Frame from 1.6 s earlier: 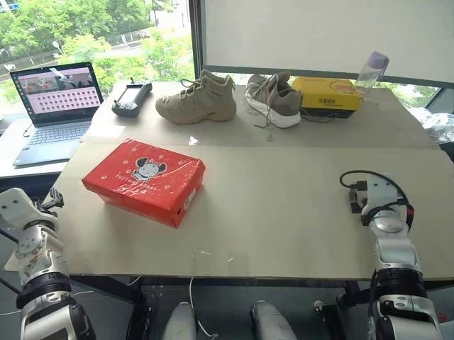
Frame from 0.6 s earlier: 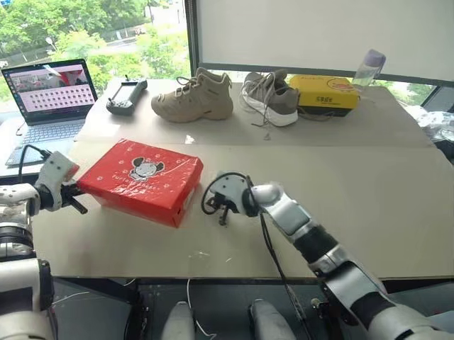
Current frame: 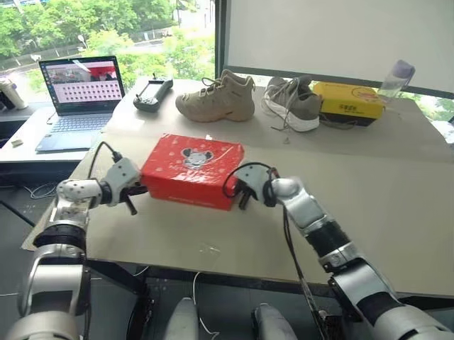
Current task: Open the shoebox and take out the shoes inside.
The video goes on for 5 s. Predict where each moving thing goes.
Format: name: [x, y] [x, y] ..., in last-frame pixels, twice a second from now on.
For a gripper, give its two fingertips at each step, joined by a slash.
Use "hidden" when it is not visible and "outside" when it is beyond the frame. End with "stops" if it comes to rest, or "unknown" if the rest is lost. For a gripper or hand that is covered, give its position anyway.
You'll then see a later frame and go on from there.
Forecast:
red shoebox: [193, 171] [213, 171] [233, 171] [245, 171] [240, 170] [238, 170] [238, 170] [238, 169] [236, 166] [236, 157] [236, 153]
left gripper: [158, 183]/[159, 186] [168, 184]/[168, 186] [177, 184]/[178, 186] [168, 182]/[169, 185] [159, 189]/[159, 192] [156, 189]/[157, 192] [166, 182]/[166, 185] [175, 185]/[176, 187] [180, 180]/[181, 183] [184, 179]/[186, 182] [187, 180]/[189, 182]
right gripper: [231, 188]/[233, 186] [257, 192]/[258, 189] [282, 196]/[283, 193] [305, 202]/[307, 199] [261, 219]/[262, 216] [246, 215]/[247, 212] [248, 203]/[250, 200] [249, 196]/[251, 193] [248, 177]/[250, 174] [246, 139]/[248, 136] [247, 105]/[249, 101]

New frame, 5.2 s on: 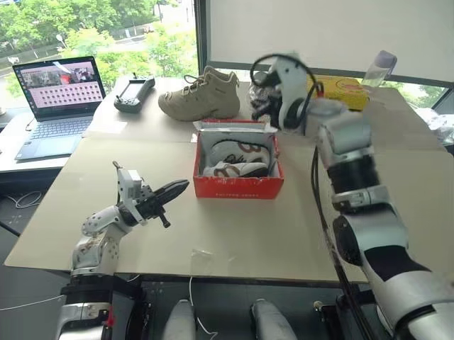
small white sneaker with brown stripes: [236, 171] [236, 171] [236, 171] [236, 170] [236, 170] [234, 168] [228, 141] [298, 135] [355, 148] [346, 167] [339, 172]
right gripper: [251, 106]/[253, 101] [231, 139]/[236, 122] [237, 156]/[239, 139] [243, 173]/[243, 155] [244, 179]/[244, 163] [244, 175]/[244, 163] [240, 151]/[241, 138] [296, 145]/[302, 135] [340, 160]/[350, 151] [330, 181]/[342, 170] [306, 172]/[319, 162]

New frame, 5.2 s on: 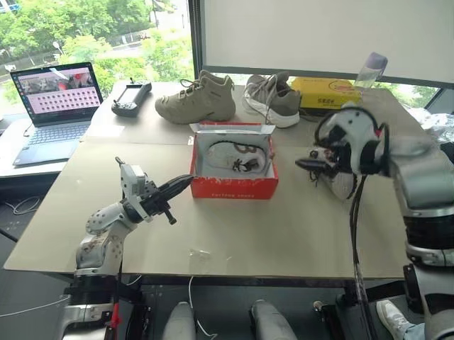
small white sneaker with brown stripes: [339, 173] [350, 172] [355, 172] [352, 171] [351, 170] [354, 171] [357, 172] [358, 171] [361, 171] stops
small white sneaker with brown stripes: [238, 157] [238, 157] [238, 157] [236, 157] [228, 149] [251, 123] [320, 112] [332, 166] [333, 169] stops
left gripper: [192, 175]/[194, 178] [192, 175]/[193, 178] [190, 176]/[192, 178] [188, 176]/[189, 178] [189, 175]/[190, 178] [190, 175]/[191, 178] [191, 177]/[192, 180] [193, 179]/[195, 182] [189, 178]/[190, 181] [160, 173]/[162, 175] [131, 169]/[134, 170]
right gripper: [296, 163]/[308, 154] [257, 166]/[261, 153] [234, 170]/[234, 154] [232, 168]/[233, 156] [229, 157]/[231, 149] [257, 129]/[259, 123] [326, 114]/[326, 108] [336, 166]/[337, 159] [327, 174]/[329, 162] [309, 178]/[315, 168] [291, 181]/[301, 174]

